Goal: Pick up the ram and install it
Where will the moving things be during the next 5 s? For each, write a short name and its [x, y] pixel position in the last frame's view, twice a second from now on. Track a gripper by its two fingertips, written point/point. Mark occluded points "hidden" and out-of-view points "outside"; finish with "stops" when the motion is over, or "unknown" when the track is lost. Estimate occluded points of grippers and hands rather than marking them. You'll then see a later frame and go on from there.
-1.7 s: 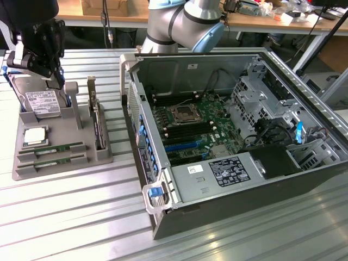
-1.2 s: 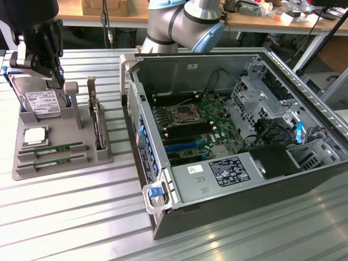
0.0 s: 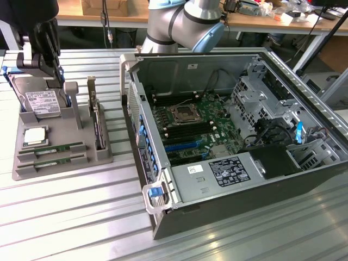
gripper: [58, 85]/[58, 85] [58, 85]/[58, 85] [58, 85]/[58, 85] [57, 85]/[57, 85] [57, 84]/[57, 85] [51, 85]/[51, 86] [50, 87]/[50, 87] [50, 87]/[50, 87] [51, 85]/[50, 90] [51, 84]/[50, 92] [51, 85]/[51, 93]

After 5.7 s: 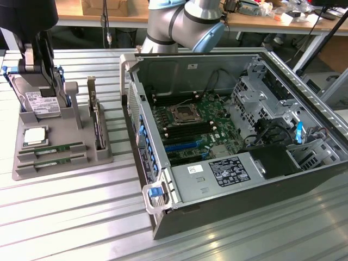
gripper: [52, 87]/[51, 95] [52, 88]/[52, 96] [53, 89]/[52, 97] [53, 90]/[52, 98] [53, 91]/[53, 99] [53, 92]/[53, 100] [54, 93]/[53, 101] [54, 94]/[54, 102] [55, 95]/[54, 103] stops

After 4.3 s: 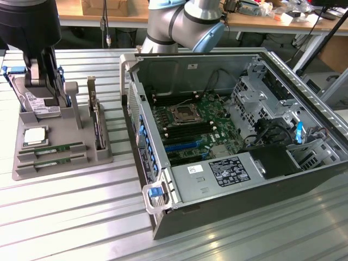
gripper: [55, 96]/[54, 104] [55, 97]/[55, 105] [55, 98]/[55, 106] [56, 99]/[55, 107] [56, 100]/[56, 108] [57, 102]/[56, 109] [57, 103]/[57, 111] [58, 104]/[57, 112] [58, 106]/[58, 113] stops

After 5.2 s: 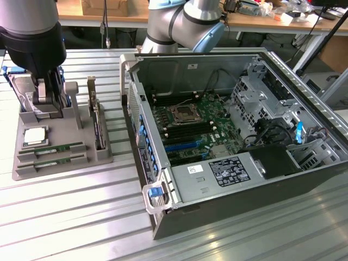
gripper: [59, 108]/[59, 116] [59, 110]/[59, 117] [60, 111]/[59, 118] [60, 111]/[60, 119] [60, 113]/[60, 120] [60, 113]/[60, 121] [61, 114]/[61, 122] [61, 116]/[61, 123] [62, 117]/[61, 125] stops

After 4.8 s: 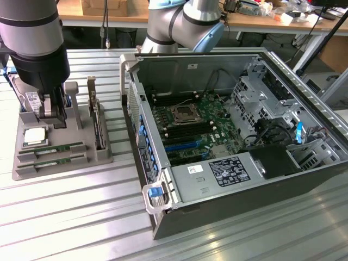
gripper: [62, 119]/[62, 126] [63, 120]/[62, 127] [63, 121]/[63, 128] [63, 122]/[63, 129] [64, 123]/[63, 130] [64, 124]/[64, 131] [64, 125]/[64, 133] [64, 128]/[64, 135] [64, 129]/[64, 136] stops

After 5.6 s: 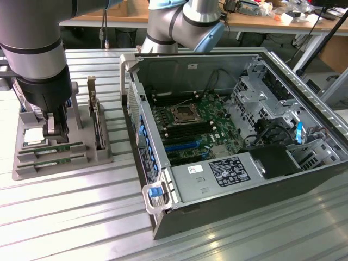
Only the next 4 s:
gripper: [65, 133]/[64, 141] [65, 135]/[65, 142] [65, 136]/[65, 144] [65, 137]/[65, 145] [65, 138]/[65, 146] [65, 140]/[65, 147] [65, 141]/[65, 149] [63, 144]/[63, 152] [62, 146]/[61, 154]

